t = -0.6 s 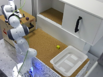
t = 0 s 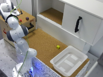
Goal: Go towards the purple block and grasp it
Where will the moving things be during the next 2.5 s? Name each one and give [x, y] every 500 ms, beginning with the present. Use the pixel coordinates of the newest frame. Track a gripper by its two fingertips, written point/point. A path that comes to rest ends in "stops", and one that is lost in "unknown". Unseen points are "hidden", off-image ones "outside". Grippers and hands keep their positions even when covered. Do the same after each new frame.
gripper: [13, 18]/[12, 19] [19, 17]/[14, 19] [27, 15]/[22, 17] [30, 15]/[25, 17] [31, 15]/[26, 17] [29, 16]/[26, 17]

